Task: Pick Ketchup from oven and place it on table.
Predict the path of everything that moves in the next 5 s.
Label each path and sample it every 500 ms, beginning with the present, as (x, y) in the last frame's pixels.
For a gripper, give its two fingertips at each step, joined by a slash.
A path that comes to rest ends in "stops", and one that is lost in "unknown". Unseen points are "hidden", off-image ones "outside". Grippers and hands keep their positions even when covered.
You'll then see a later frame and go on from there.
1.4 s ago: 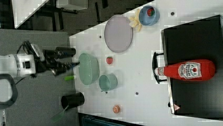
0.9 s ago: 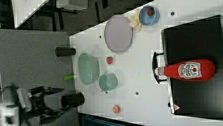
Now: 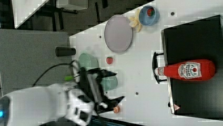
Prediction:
red ketchup bottle: (187, 71) (187, 71) (187, 71) (187, 71) (168, 69) (139, 64) (109, 59) (93, 61) (86, 67) (100, 70) (117, 72)
black robot gripper: (117, 74)/(125, 96) (149, 63)/(156, 88) (177, 61)/(182, 87) (187, 62)/(189, 85) (171, 60)/(173, 80) (140, 55)/(144, 74) (109, 50)/(116, 68) (92, 53)/(100, 68) (86, 62)/(94, 72) (97, 64)/(104, 74) (111, 65)/(118, 75)

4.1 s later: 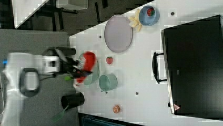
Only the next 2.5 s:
red ketchup bottle: (85, 68) (102, 70) (120, 72) (136, 74) stops
black robot gripper: (85, 63)/(93, 73) (99, 64)/(107, 74) (113, 65)/(121, 76) (121, 66)/(128, 77) (78, 67)/(87, 82) (51, 68)/(61, 85)

